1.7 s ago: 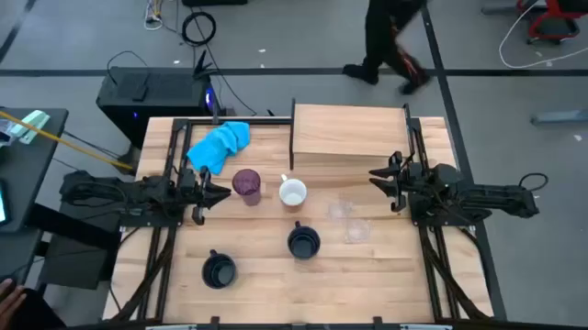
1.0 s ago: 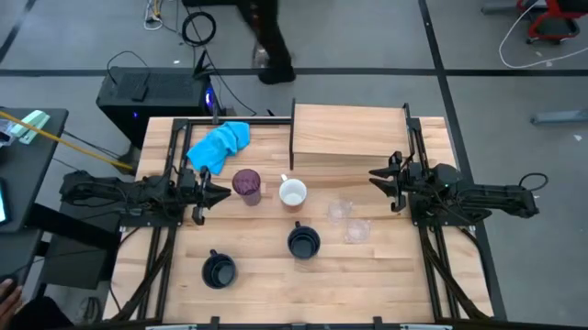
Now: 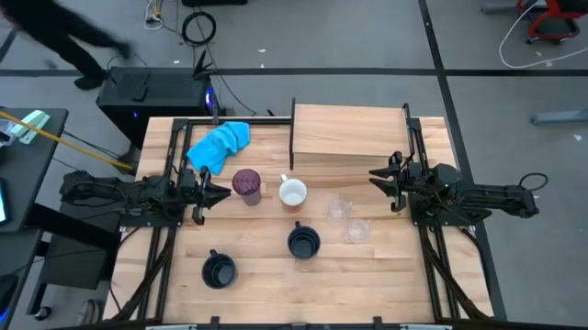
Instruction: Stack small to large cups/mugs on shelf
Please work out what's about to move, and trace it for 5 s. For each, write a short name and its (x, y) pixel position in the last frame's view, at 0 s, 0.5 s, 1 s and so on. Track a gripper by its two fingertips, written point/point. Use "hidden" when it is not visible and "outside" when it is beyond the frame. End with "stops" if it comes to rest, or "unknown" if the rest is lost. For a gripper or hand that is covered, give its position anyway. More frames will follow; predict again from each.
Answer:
robot's left gripper: (232, 191)/(232, 194) (232, 191)/(231, 194) (232, 191)/(231, 194) (232, 191)/(232, 194) (232, 191)/(232, 194) (232, 191)/(231, 194) (232, 191)/(231, 194) (231, 194)/(231, 196) (228, 196)/(228, 198) (228, 184)/(228, 185) (223, 179)/(223, 180)

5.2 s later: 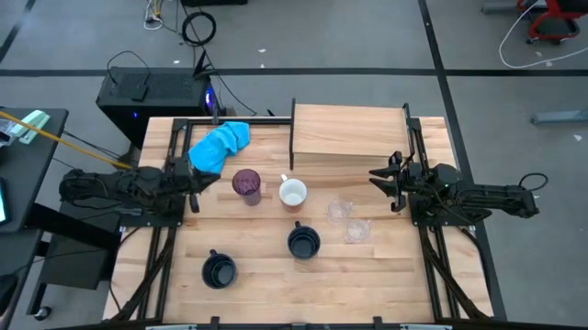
purple translucent cup: (247, 187) (247, 187) (247, 187) (247, 187) (247, 187) (247, 187) (247, 187) (250, 188) (249, 186) (249, 182) (248, 172)
robot's left gripper: (221, 175)/(221, 175) (222, 167)/(222, 168) (231, 168)/(234, 173) (235, 161)/(240, 169) (238, 167)/(243, 177) (240, 172)/(245, 181) (246, 176)/(250, 183) (249, 179)/(249, 181) (248, 179)/(248, 179) (247, 172)/(247, 172) (245, 161)/(245, 161)

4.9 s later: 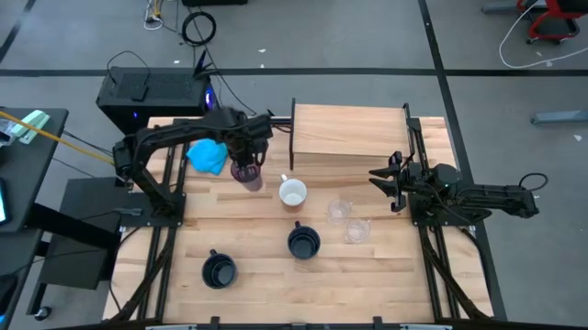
purple translucent cup: (247, 174) (250, 163) (264, 152) (289, 145) (310, 140) (308, 136) (308, 136) (308, 136) (308, 136) (309, 134) (309, 130)
robot's left gripper: (246, 164)/(246, 164) (249, 151)/(249, 151) (260, 141)/(260, 141) (285, 132)/(285, 132) (302, 127)/(302, 127) (300, 124)/(300, 124) (301, 124)/(301, 124) (302, 125)/(302, 126) (302, 125)/(302, 126) (302, 122)/(303, 130) (297, 115)/(300, 133)
robot's right gripper: (369, 179)/(369, 172) (369, 179)/(369, 172) (370, 178)/(370, 171) (368, 173)/(368, 166) (353, 148)/(355, 141) (327, 148)/(332, 125) (315, 150)/(317, 126) (307, 150)/(310, 126) (306, 147)/(309, 126) (307, 144)/(310, 123) (309, 142)/(312, 121)

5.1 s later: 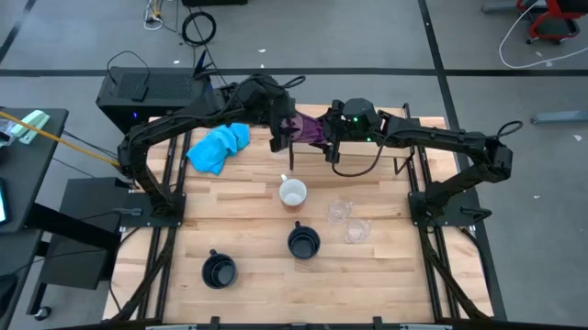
purple translucent cup: (310, 129) (311, 124) (317, 122) (316, 117) (321, 120) (316, 123) (311, 125) (307, 127) (309, 125) stops
robot's left gripper: (295, 113)/(298, 131) (278, 99)/(283, 119) (280, 124)/(283, 139) (274, 138)/(278, 150) (277, 138)/(279, 150) (276, 136)/(279, 148) (276, 137)/(279, 148) (275, 123)/(279, 131) (284, 110)/(288, 115) (288, 109)/(292, 113) (290, 110)/(294, 115)
robot's right gripper: (310, 142)/(313, 121) (317, 138)/(321, 117) (322, 140)/(326, 121) (314, 136)/(319, 117) (313, 139)/(318, 120) (304, 142)/(311, 125) (301, 140)/(312, 125) stops

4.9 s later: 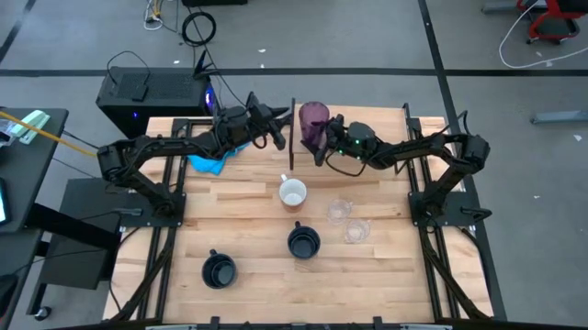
robot's left gripper: (290, 110)/(293, 115) (289, 109)/(292, 113) (285, 112)/(288, 117) (285, 112)/(288, 116) (280, 114)/(283, 118) (283, 133)/(285, 136) (282, 154)/(283, 155) (280, 170)/(280, 170) (272, 177)/(272, 177) (266, 183)/(267, 185) (265, 191)/(265, 192)
robot's right gripper: (300, 140)/(311, 123) (297, 143)/(305, 124) (294, 144)/(301, 124) (301, 143)/(309, 122) (309, 145)/(316, 123) (318, 148)/(325, 126) (333, 153)/(340, 134) (327, 176)/(332, 158) (318, 191)/(323, 174) (312, 202)/(315, 183) (300, 207)/(301, 187)

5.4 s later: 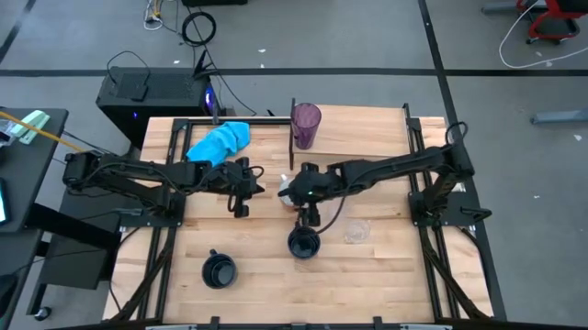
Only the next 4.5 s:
white and orange mug: (292, 194) (292, 194) (292, 194) (292, 194) hidden hidden (300, 187) (306, 186) (316, 181) (329, 158)
robot's right gripper: (294, 211)/(294, 190) (292, 211)/(292, 194) (294, 208)/(293, 195) (293, 207)/(293, 199) (294, 205)/(293, 204) (295, 204)/(295, 203) (298, 201)/(297, 200) (303, 203)/(302, 202) (318, 195)/(318, 193) (330, 170)/(330, 169)

